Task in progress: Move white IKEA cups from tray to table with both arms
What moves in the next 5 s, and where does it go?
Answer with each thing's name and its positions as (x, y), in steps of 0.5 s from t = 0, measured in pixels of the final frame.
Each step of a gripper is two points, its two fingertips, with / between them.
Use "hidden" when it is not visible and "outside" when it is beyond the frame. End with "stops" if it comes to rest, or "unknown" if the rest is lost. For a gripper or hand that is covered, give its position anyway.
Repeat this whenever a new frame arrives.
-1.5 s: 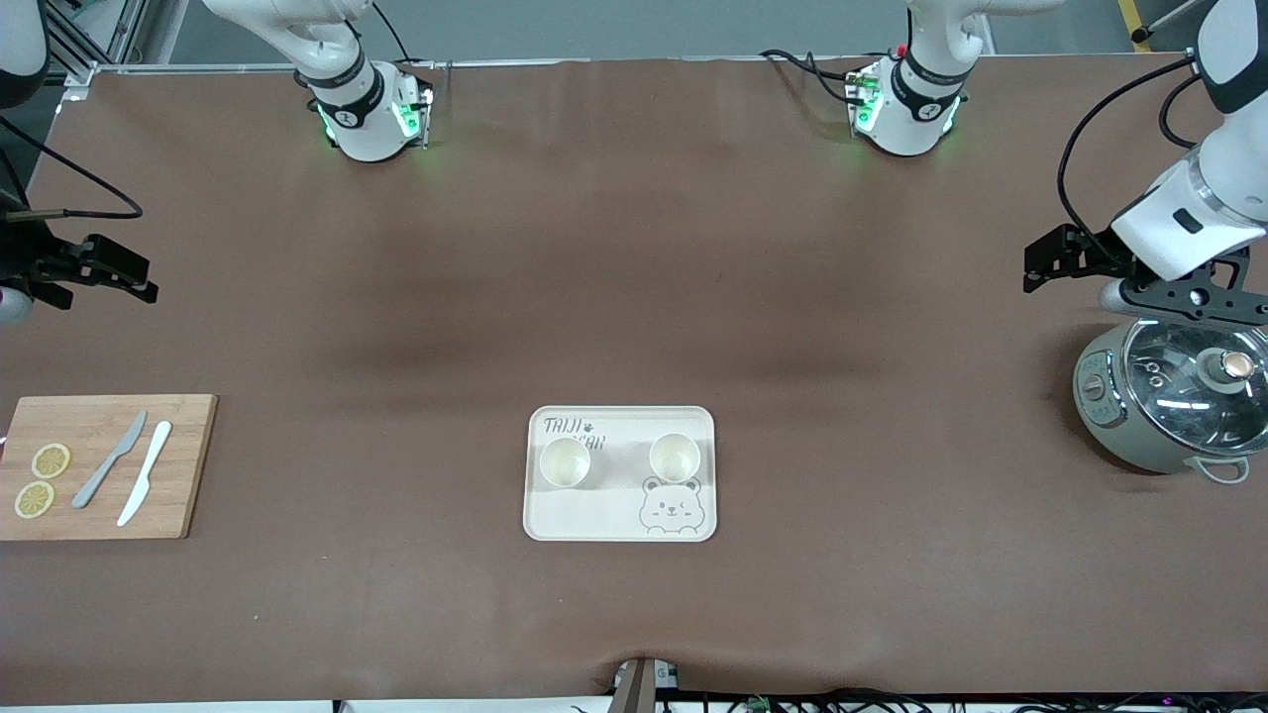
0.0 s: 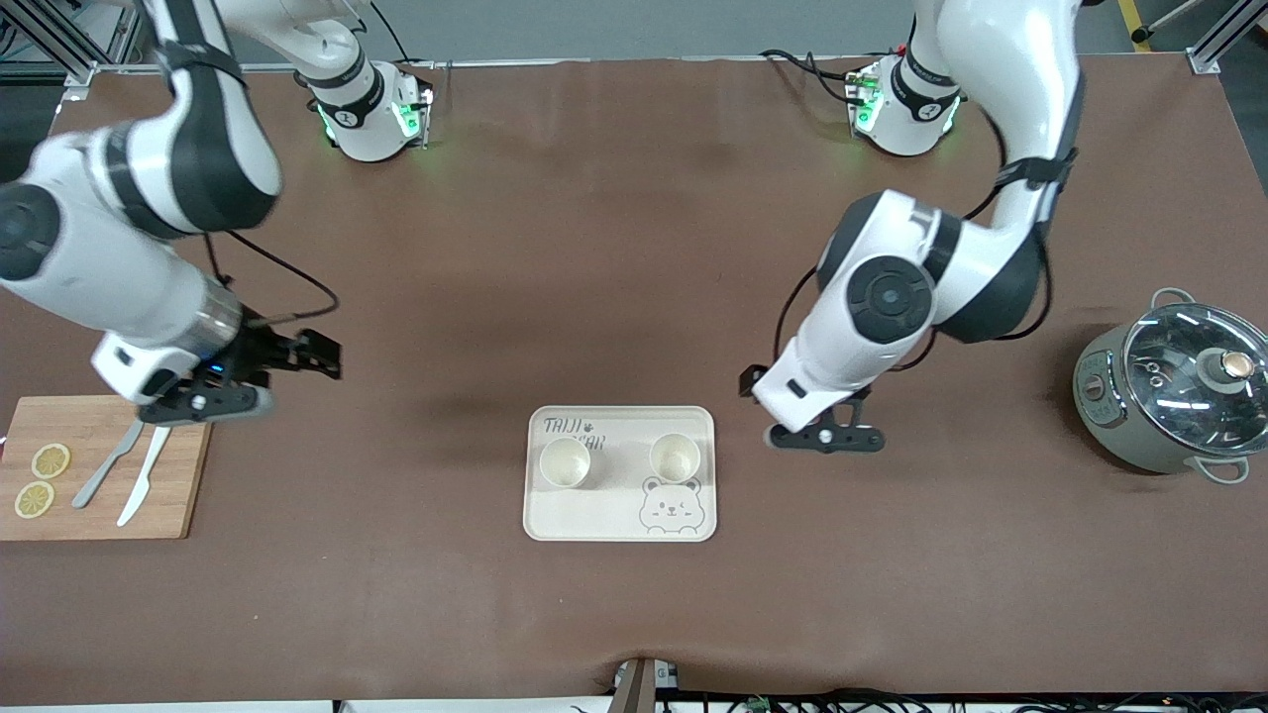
white cup: (565, 461) (565, 461) (565, 461) (565, 461) (565, 461) (541, 472) (515, 483) (467, 491) (374, 490) (291, 485) (257, 476)
white cup: (676, 458) (676, 458) (676, 458) (676, 458) (676, 458) (684, 450) (693, 441) (734, 422) (840, 380) (896, 360) (900, 366)
robot's left gripper: (758, 395)/(823, 398) (705, 440)/(765, 440) (679, 459)/(736, 460) (679, 466)/(735, 466) (672, 460)/(726, 460) (685, 460)/(701, 460) (694, 461)/(695, 461) (745, 422)/(747, 422) (874, 371)/(876, 372) (919, 366)/(921, 366) (912, 372)/(914, 372)
robot's right gripper: (270, 381)/(336, 372) (396, 426)/(455, 418) (481, 446)/(537, 439) (496, 465)/(550, 459) (518, 463)/(568, 458) (551, 459)/(560, 458) (534, 479)/(535, 478) (443, 503)/(445, 502) (342, 500)/(343, 500) (257, 496)/(258, 495) (223, 485)/(225, 485)

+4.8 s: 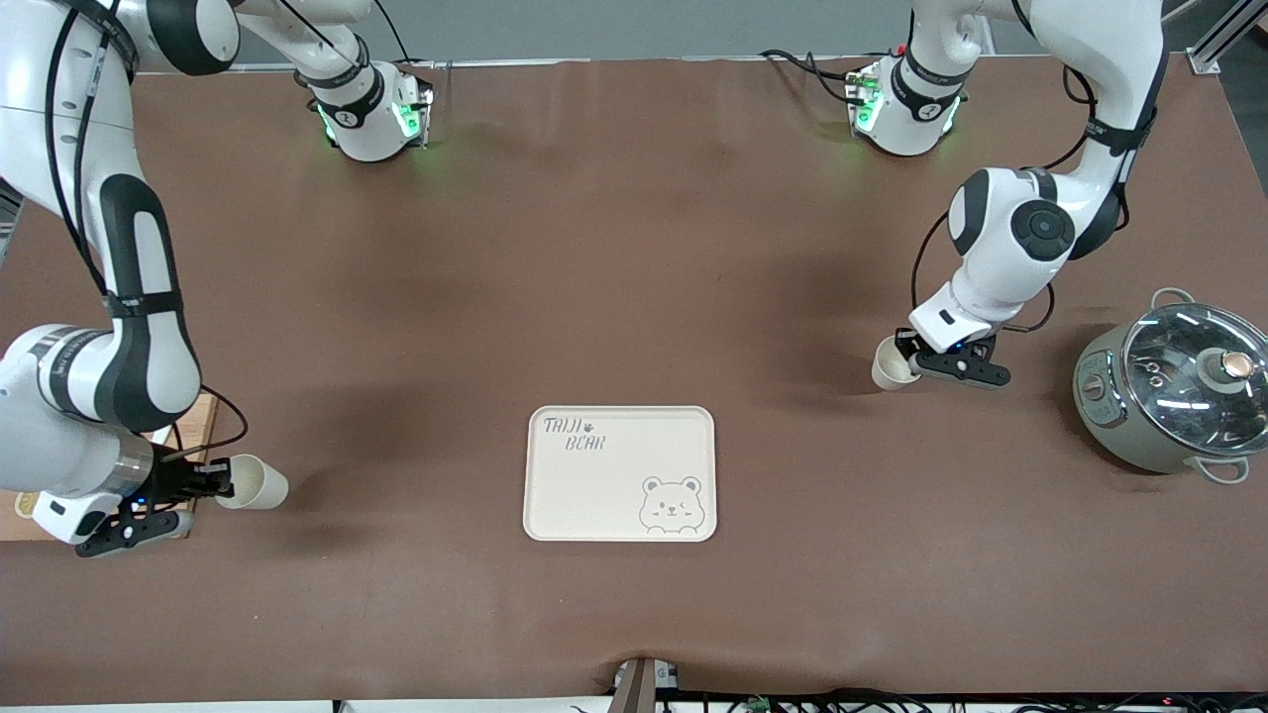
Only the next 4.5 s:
white cup: (254, 481) (260, 471) (280, 471) stops
robot's left gripper: (915, 369)/(916, 369) (914, 377)/(916, 377) (900, 381)/(931, 389) (904, 367)/(958, 380) (922, 365)/(984, 380) (920, 355)/(991, 366) (990, 341)/(1070, 351) (987, 313)/(1066, 330) stops
robot's right gripper: (227, 492)/(228, 491) (236, 481)/(238, 481) (259, 479)/(260, 479) (254, 485)/(278, 475) (220, 498)/(273, 478) (167, 481)/(229, 462) (121, 419)/(186, 409) (75, 355)/(146, 345) (39, 298)/(117, 286) (31, 285)/(115, 274)

